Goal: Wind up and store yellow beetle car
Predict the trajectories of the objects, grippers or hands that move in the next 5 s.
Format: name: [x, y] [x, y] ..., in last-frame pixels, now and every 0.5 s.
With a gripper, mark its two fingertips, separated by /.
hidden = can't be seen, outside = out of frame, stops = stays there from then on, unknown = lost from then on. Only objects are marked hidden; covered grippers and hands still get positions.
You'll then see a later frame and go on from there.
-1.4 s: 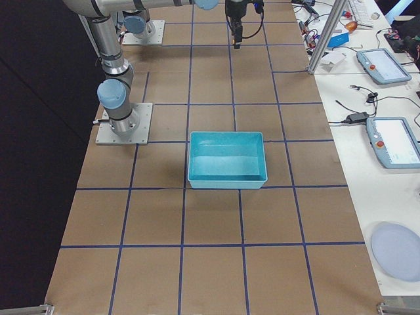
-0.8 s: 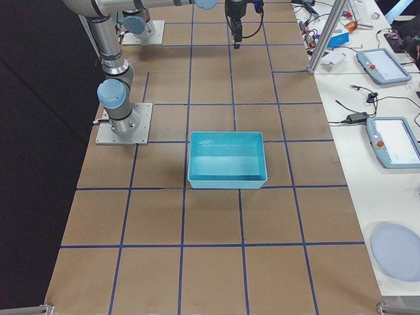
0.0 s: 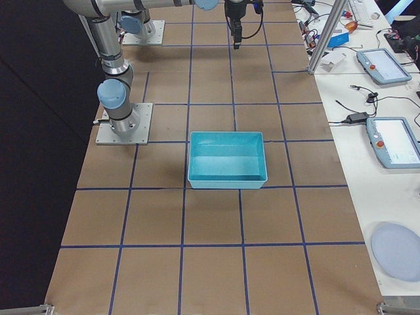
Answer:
robot's left gripper: [232, 5]/[226, 12] [239, 23]/[226, 28] [245, 30]/[231, 31] [246, 31]/[233, 31] [245, 34]/[233, 34] [242, 36]/[233, 36] stops

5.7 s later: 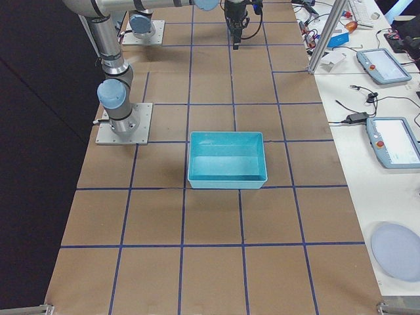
robot's left gripper: [241, 34]/[235, 34] [240, 33]/[234, 33] [240, 32]/[234, 32] [241, 31]/[234, 31] [240, 30]/[234, 30] [240, 28]/[233, 28] [240, 27]/[233, 28] [239, 26]/[233, 27] [239, 26]/[233, 26] [240, 25]/[231, 26] [242, 22]/[230, 23]

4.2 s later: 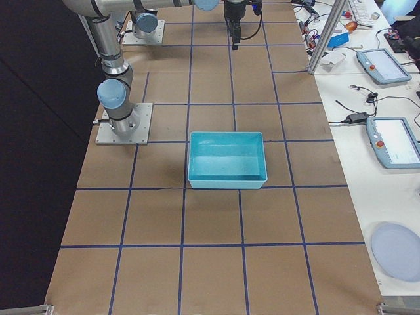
yellow beetle toy car: hidden hidden hidden [238, 57] [240, 76] [243, 98] [246, 119] [248, 130] stops
robot's left gripper: [239, 26]/[232, 26] [241, 24]/[230, 24] [242, 19]/[229, 20] [242, 9]/[230, 12] outside/[229, 4] outside outside outside outside outside outside
robot's right gripper: [233, 37]/[235, 49] [233, 37]/[235, 49] [232, 37]/[235, 49] [232, 37]/[235, 49] [232, 37]/[235, 49] [233, 37]/[235, 49] [232, 37]/[235, 50] [232, 37]/[235, 50] [230, 40]/[232, 52] [227, 47]/[230, 58] [224, 64]/[228, 75]

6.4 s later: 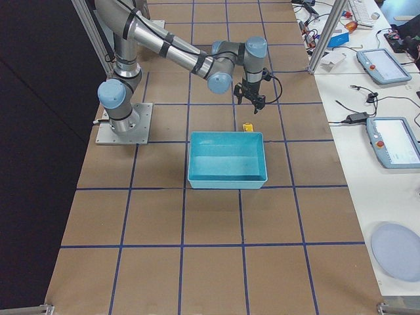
yellow beetle toy car: [248, 130] [248, 130] [248, 130] [248, 130] [249, 131] [251, 127] [255, 119] [256, 116] [243, 136] [233, 147] [228, 152]
robot's right gripper: [240, 104]/[255, 113] [243, 117]/[261, 120] [241, 124]/[259, 125] [239, 129]/[257, 129] [241, 131]/[256, 131] [245, 130]/[254, 131] [253, 117]/[263, 117] [253, 110]/[263, 112] [244, 131]/[250, 138] [231, 147]/[231, 156] [223, 153]/[222, 162]

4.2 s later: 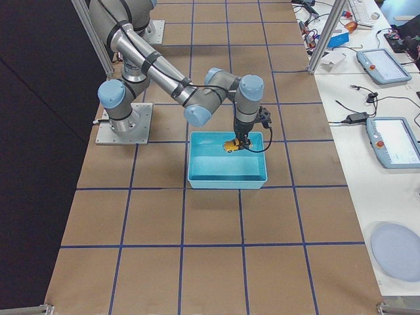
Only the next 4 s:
yellow beetle toy car: [236, 145] [231, 149] [226, 154] [220, 158] stops
robot's right gripper: [238, 140]/[241, 149] [226, 151]/[225, 160] [222, 154]/[221, 163] [221, 155]/[220, 164] [220, 153]/[220, 165] [233, 135]/[234, 148] [244, 82]/[249, 97] [239, 43]/[243, 57] [235, 34]/[234, 48]

